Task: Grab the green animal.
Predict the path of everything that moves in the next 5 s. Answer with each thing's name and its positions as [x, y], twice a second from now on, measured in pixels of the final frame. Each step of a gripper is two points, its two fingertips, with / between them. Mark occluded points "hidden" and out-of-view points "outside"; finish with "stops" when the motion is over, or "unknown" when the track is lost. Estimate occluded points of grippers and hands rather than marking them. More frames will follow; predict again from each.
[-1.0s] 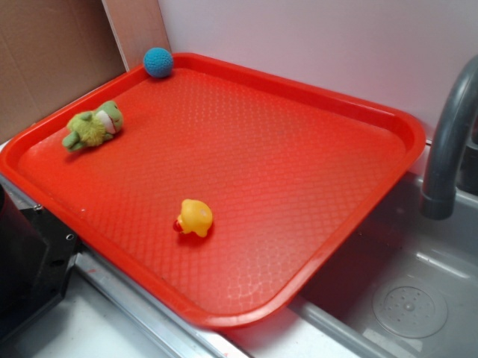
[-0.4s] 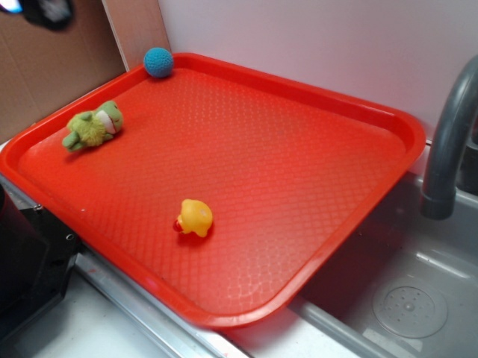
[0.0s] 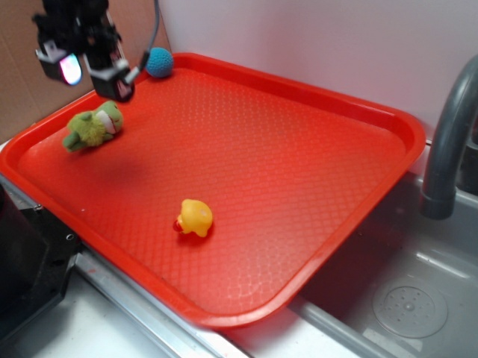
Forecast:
green plush animal: [94, 126] [94, 126] [91, 120] [113, 112] [115, 113] [115, 113] [115, 113] [113, 113] [104, 115] [95, 90] [78, 48]
robot's right gripper: [72, 81]/[116, 93] [58, 107]/[99, 114] [78, 125]/[114, 132] [93, 109]/[112, 114] [88, 55]/[99, 60] [73, 27]/[84, 32] [105, 69]/[123, 83] [118, 103]/[141, 123] [98, 118]/[129, 132] [102, 92]/[123, 101] [92, 55]/[112, 67]

